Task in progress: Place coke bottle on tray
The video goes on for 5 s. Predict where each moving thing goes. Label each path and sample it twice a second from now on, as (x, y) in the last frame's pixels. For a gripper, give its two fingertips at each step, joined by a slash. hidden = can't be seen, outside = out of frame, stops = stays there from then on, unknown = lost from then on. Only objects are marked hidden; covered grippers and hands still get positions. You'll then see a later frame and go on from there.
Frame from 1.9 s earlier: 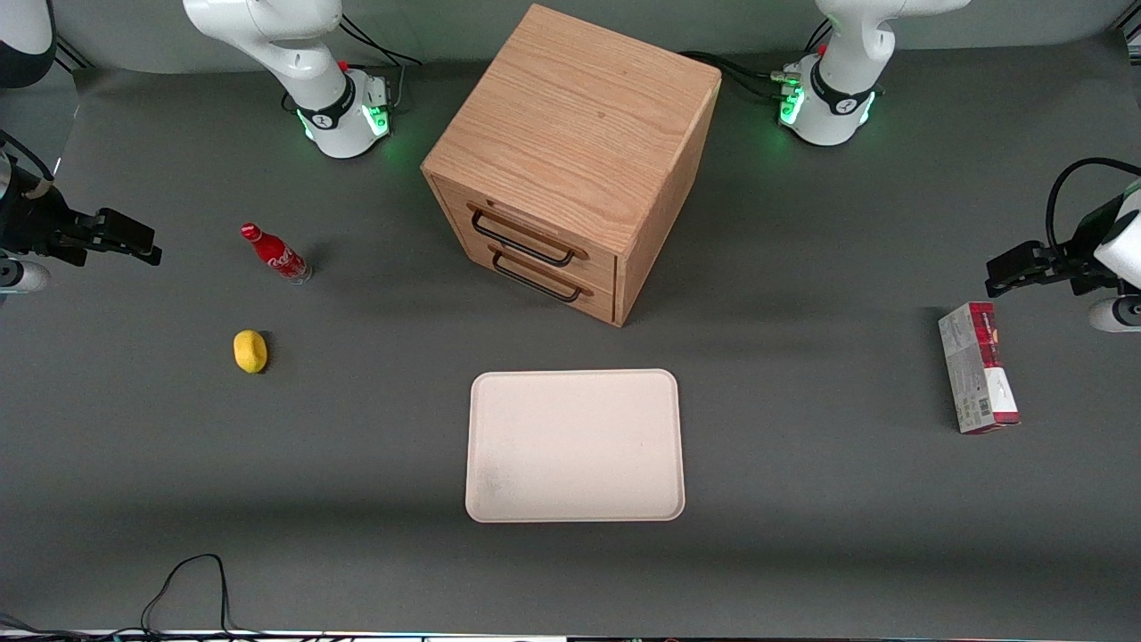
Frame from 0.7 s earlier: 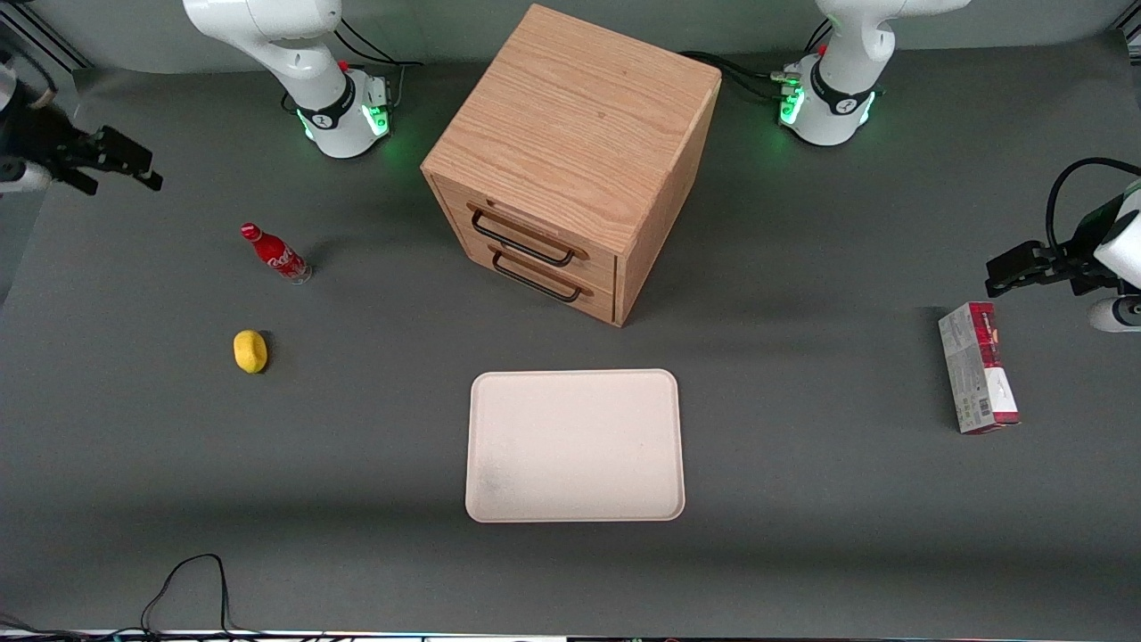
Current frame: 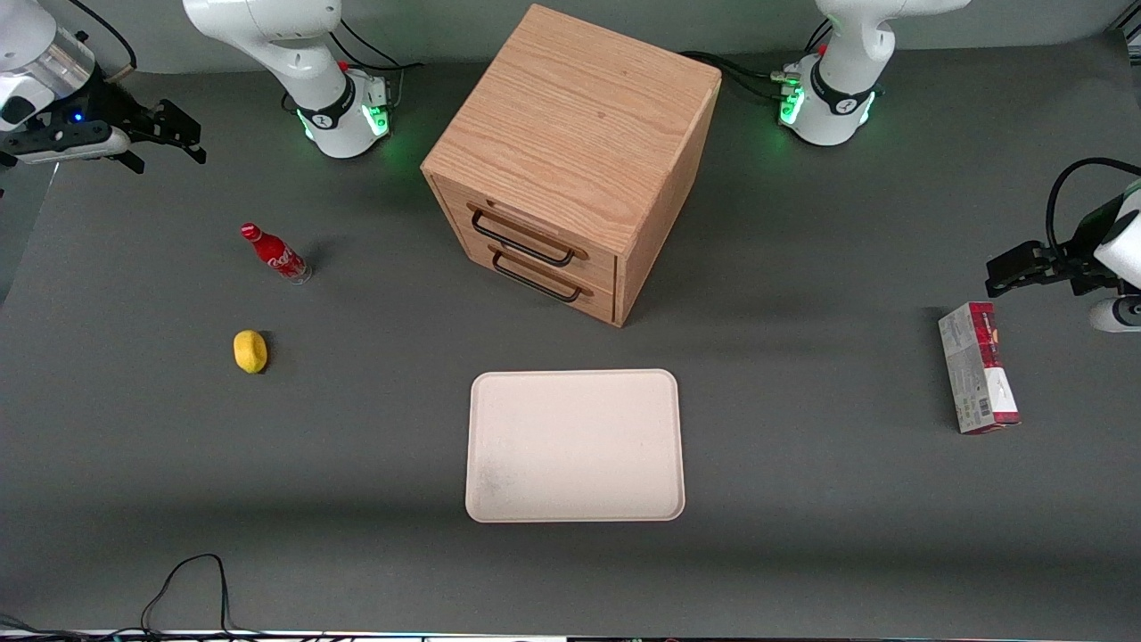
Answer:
red coke bottle: (276, 255) (276, 255) (276, 255) (276, 255) (276, 255) (276, 255) (279, 255) (247, 246) (162, 205) (141, 215) (212, 298)
gripper: (145, 169)/(202, 160) (186, 207)/(238, 198) (218, 236)/(266, 229) (225, 235)/(271, 228) (231, 243)/(276, 237) (234, 242)/(277, 236) (252, 240)/(268, 238) (229, 233)/(245, 231) (118, 180)/(141, 177) (75, 173)/(100, 170) (151, 283)/(176, 276)

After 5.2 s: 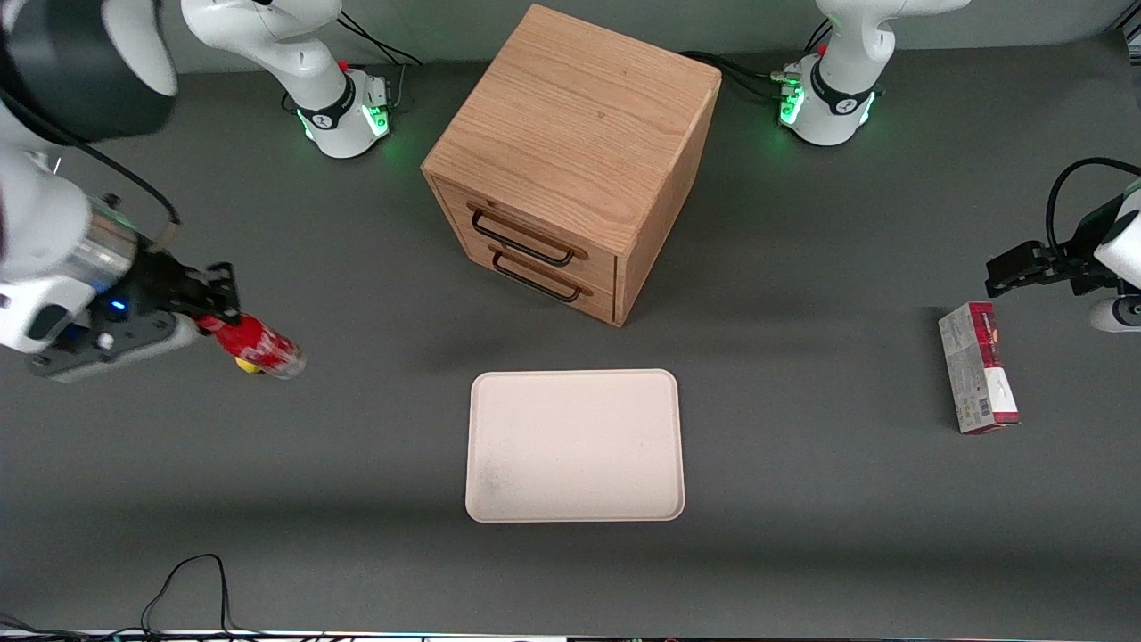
red coke bottle: (255, 344) (378, 380) (456, 397) (487, 444) (490, 449) stops
gripper: (208, 325)/(232, 317) (347, 367)/(371, 359) (426, 375)/(449, 364) (458, 428)/(478, 419) (471, 447)/(489, 438) (470, 449)/(493, 438) (454, 458)/(507, 434) (410, 416)/(471, 389) (286, 354)/(358, 332) (131, 310)/(206, 296) (88, 294)/(159, 288)

